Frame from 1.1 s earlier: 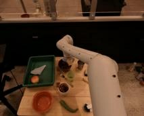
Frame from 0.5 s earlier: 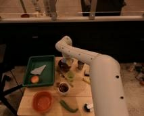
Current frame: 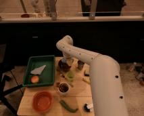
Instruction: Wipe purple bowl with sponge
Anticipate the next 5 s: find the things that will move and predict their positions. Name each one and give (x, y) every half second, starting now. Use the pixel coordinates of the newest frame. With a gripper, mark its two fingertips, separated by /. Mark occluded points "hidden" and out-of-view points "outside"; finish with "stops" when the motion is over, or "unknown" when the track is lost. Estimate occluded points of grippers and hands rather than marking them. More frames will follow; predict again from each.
purple bowl: (65, 65) (65, 65) (65, 65) (65, 65) (65, 65) (65, 65) (65, 65) (64, 65) (63, 65) (62, 64) (62, 64)
blue sponge: (65, 60) (65, 60) (65, 61) (64, 62) (64, 63) (64, 62) (63, 63) (64, 64) (64, 64) (62, 63) (60, 63)
robot's right gripper: (68, 63)/(68, 62) (68, 63)/(68, 62) (68, 63)/(68, 62) (66, 64)/(66, 63) (67, 66)/(67, 66) (68, 65)/(68, 65) (65, 65)/(65, 64) (65, 66)/(65, 66) (68, 66)/(67, 66) (66, 65)/(66, 64) (64, 65)/(64, 64)

